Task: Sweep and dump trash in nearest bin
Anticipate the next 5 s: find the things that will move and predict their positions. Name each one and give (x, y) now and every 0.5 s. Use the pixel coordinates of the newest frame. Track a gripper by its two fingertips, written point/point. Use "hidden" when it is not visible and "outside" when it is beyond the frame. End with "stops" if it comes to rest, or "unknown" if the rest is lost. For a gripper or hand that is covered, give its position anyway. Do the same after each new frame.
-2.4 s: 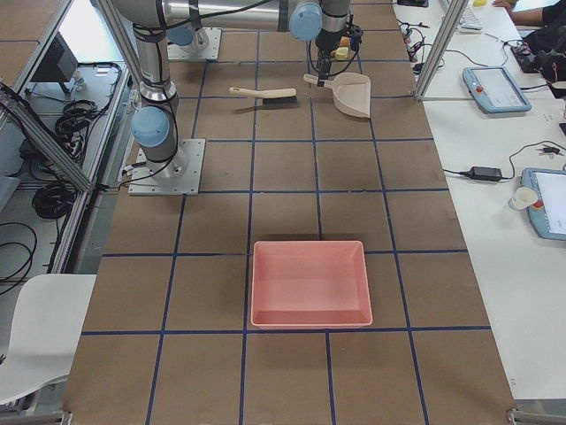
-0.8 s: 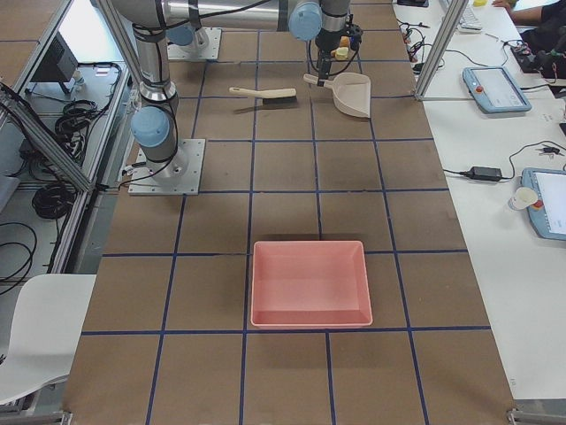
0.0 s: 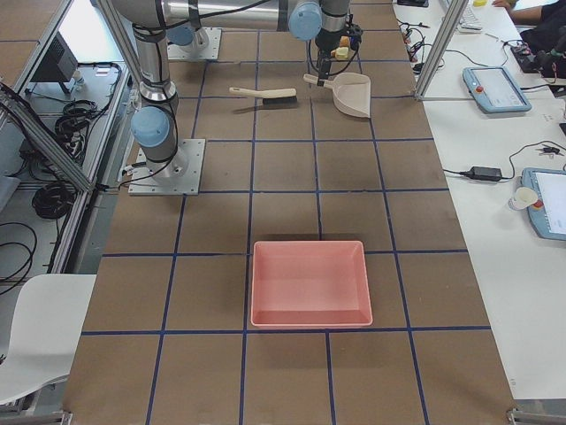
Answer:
beige dustpan: (348, 93) (348, 93) (348, 93) (348, 93) (348, 93) (348, 93) (348, 93) (348, 93) (350, 87) (352, 73) (355, 59)
robot's left gripper: outside outside/(305, 6) (311, 15)/(311, 27) (310, 29)/(308, 40) (317, 49)/(313, 62) (317, 66)/(313, 79) (314, 73)/(310, 85) (311, 77)/(309, 88) (311, 82)/(310, 87) (312, 79)/(311, 84) (316, 62)/(315, 66)
robot's right gripper: (319, 68)/(320, 85) (317, 67)/(318, 84) (303, 65)/(303, 82) (278, 74)/(275, 90) (258, 72)/(256, 88) (246, 78)/(245, 94) (243, 81)/(243, 96) (241, 86)/(241, 101) (240, 88)/(241, 103) (241, 94)/(241, 100) (244, 93)/(244, 94)

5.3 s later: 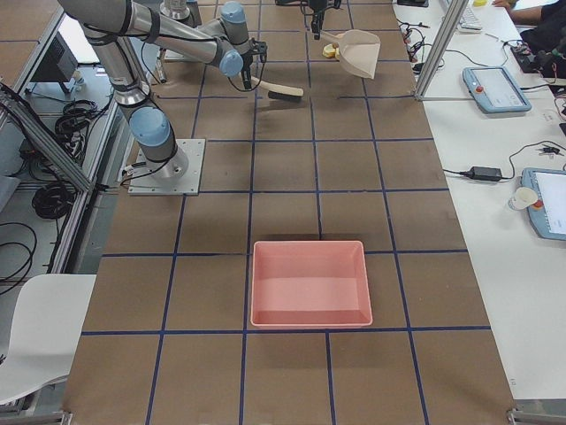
beige hand brush with black bristles: (278, 89) (275, 91) (272, 93) (271, 94) (271, 94) (271, 94) (271, 94) (271, 94) (273, 92) (277, 88) (293, 75)
beige dustpan: (356, 50) (346, 34) (335, 18) (328, 10) (325, 12) (321, 13) (321, 16) (321, 18) stops
robot's left gripper: (318, 36)/(316, 40) (315, 2)/(311, 6) outside outside outside outside outside outside outside stops
robot's right gripper: (249, 86)/(249, 88) (245, 86)/(246, 91) (243, 80)/(244, 95) (245, 81)/(247, 96) (245, 83)/(250, 98) (243, 85)/(249, 99) (241, 88)/(247, 102) (242, 89)/(246, 101) (244, 93)/(246, 99) (247, 91)/(249, 95) (264, 75)/(266, 79)

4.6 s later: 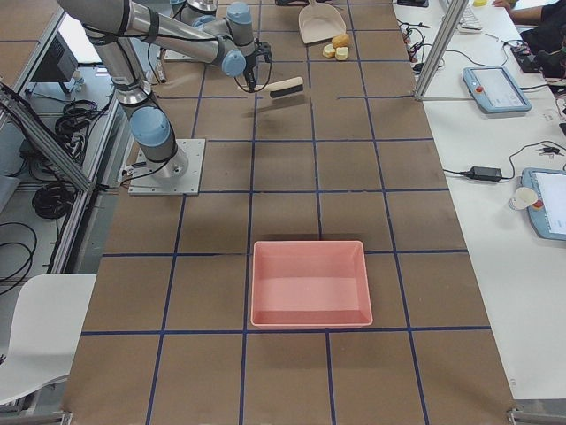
beige hand brush with black bristles: (278, 88) (297, 70) (313, 64) (328, 59) (341, 54) (341, 50) (337, 50) (332, 48) (328, 43) (324, 38) (320, 28)
robot's right gripper: (251, 88)/(252, 92) (269, 72)/(271, 76) (295, 59)/(296, 63) (313, 52)/(314, 56) (318, 49)/(319, 53) (318, 46)/(319, 49) (314, 48)/(315, 52) (308, 48)/(310, 51) (304, 45)/(305, 48) (301, 37)/(302, 40) (296, 27)/(297, 30)

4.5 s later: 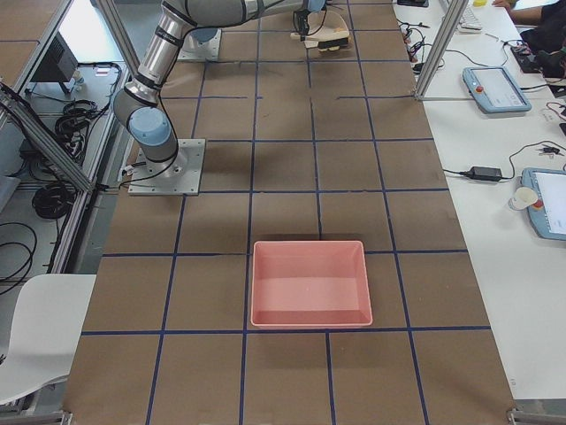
beige hand brush with black bristles: (325, 38) (320, 29) (327, 34) (336, 42) (334, 43) (326, 41) (319, 37) (315, 26) (320, 25) (337, 35) (336, 45)
orange-brown bread roll: (341, 39) (342, 39) (342, 38) (342, 36) (341, 35) (341, 33) (341, 32) (337, 31) (336, 30) (338, 28) (340, 23)
yellow-orange food chunk: (323, 47) (323, 48) (323, 48) (323, 48) (320, 46) (315, 44) (310, 42) (310, 37) (311, 33) (314, 33) (315, 28)
yellow sponge piece: (335, 45) (337, 46) (337, 45) (336, 45) hidden hidden hidden hidden (324, 31) (326, 30) (327, 25)
robot's right gripper: (301, 37)/(302, 41) (296, 27)/(297, 31) (304, 24)/(306, 28) (316, 41)/(318, 44) (312, 45)/(314, 48) (302, 46)/(304, 49) (294, 37)/(296, 40) (286, 24)/(287, 27) (295, 23)/(297, 27) (315, 32)/(317, 36) (315, 46)/(317, 49)

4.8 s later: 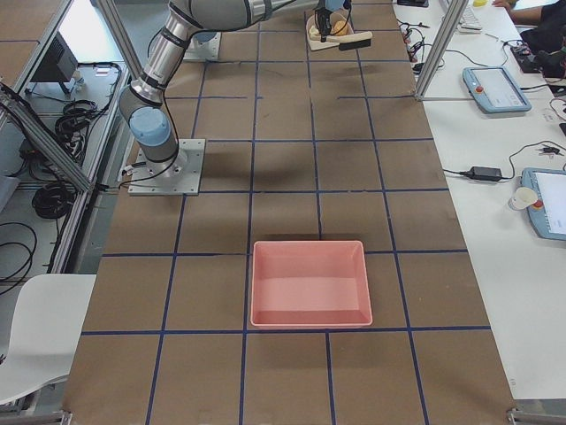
beige hand brush with black bristles: (347, 40) (323, 50) (300, 60) (281, 72) (270, 83) (267, 84) (269, 86) stops
beige dustpan: (329, 29) (330, 20) (331, 10) (332, 5) hidden hidden hidden hidden hidden hidden hidden
orange-brown bread roll: (340, 27) (340, 18) (341, 8) (341, 4) hidden hidden hidden hidden hidden hidden hidden
yellow-orange food chunk: (315, 33) (316, 23) (317, 14) (317, 9) hidden hidden hidden hidden hidden hidden hidden
yellow sponge piece: (327, 29) (328, 20) (328, 10) (328, 5) hidden hidden hidden hidden hidden hidden hidden
robot's left gripper: (317, 4)/(311, 5) (317, 3)/(311, 4) outside outside outside outside outside outside outside outside outside
robot's right gripper: (321, 39)/(323, 42) (301, 52)/(301, 55) (273, 54)/(273, 58) (253, 67)/(253, 71) (241, 78)/(241, 82) (237, 80)/(237, 84) (243, 82)/(243, 86) stops

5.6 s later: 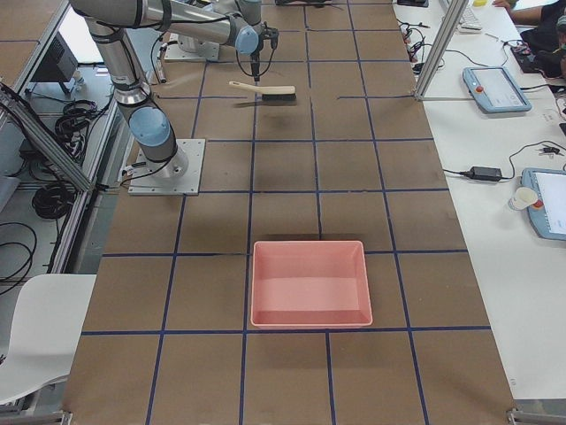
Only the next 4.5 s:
beige dustpan: hidden hidden hidden hidden hidden hidden hidden (348, 50) (345, 64) (343, 77)
robot's left gripper: outside outside outside outside outside outside (312, 1)/(310, 5) (309, 29)/(307, 33) (306, 53)/(305, 57) (305, 61)/(304, 65)
robot's right gripper: (258, 68)/(257, 81) (282, 59)/(281, 73) (309, 46)/(307, 60) (330, 42)/(329, 57) (334, 49)/(334, 64) (335, 55)/(337, 71) (332, 59)/(334, 75) (331, 61)/(334, 78) stops

